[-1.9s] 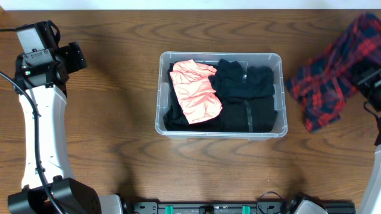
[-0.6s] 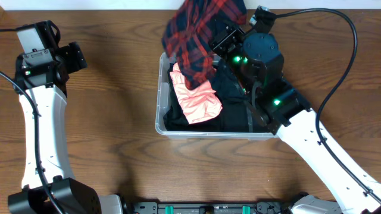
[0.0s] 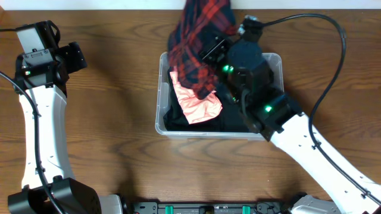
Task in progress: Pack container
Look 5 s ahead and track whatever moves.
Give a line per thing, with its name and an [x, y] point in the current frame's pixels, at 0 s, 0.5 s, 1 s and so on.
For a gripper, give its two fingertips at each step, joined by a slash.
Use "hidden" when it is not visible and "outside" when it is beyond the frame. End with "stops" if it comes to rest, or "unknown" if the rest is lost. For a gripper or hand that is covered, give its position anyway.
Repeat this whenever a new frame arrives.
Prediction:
red and navy plaid shirt: [199, 45] [193, 55] [193, 62] [192, 69] [194, 75] [208, 84] [214, 87] [216, 89] [217, 90] stops
robot's right gripper: [206, 31]/[206, 31] [201, 41]/[201, 41] [194, 55]/[195, 55] [198, 69]/[198, 69] [209, 82]/[210, 82] [229, 92]/[229, 92] [238, 93]/[238, 94] [230, 86]/[258, 102] [217, 82]/[231, 81] [199, 87]/[199, 87] [192, 98]/[192, 98]

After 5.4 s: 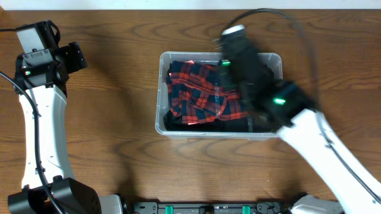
robot's right gripper: [236, 57]/[236, 57] [242, 86]/[242, 86] [232, 62]/[232, 62] [200, 71]/[200, 71] [194, 79]/[194, 79] [215, 59]/[248, 40] [225, 64]/[261, 43] [238, 103]/[271, 83] [269, 127]/[306, 109] [258, 129]/[291, 113] [251, 127]/[283, 113]

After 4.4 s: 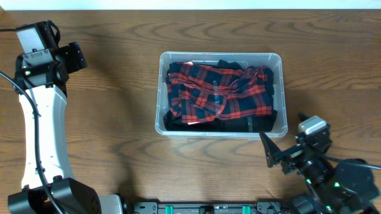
robot's left gripper: [38, 62]/[73, 53] [38, 62]/[73, 53] [38, 62]/[73, 53] [38, 62]/[73, 53] [38, 62]/[73, 53] [38, 62]/[73, 53] [38, 62]/[73, 53] [39, 62]/[74, 53] [62, 100]/[93, 92] [91, 142]/[118, 135] [101, 142]/[128, 136]
robot's right gripper: [261, 130]/[295, 114] [252, 128]/[283, 113] [256, 124]/[288, 113] [261, 123]/[294, 115] [268, 122]/[300, 117] stops

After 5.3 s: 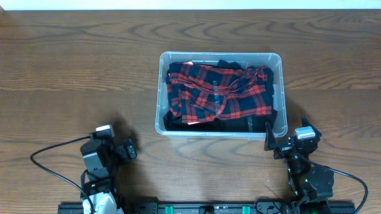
robot's left gripper: [102, 143]/[129, 138] [102, 142]/[129, 137] [106, 123]/[136, 123] [111, 118]/[142, 122] stops

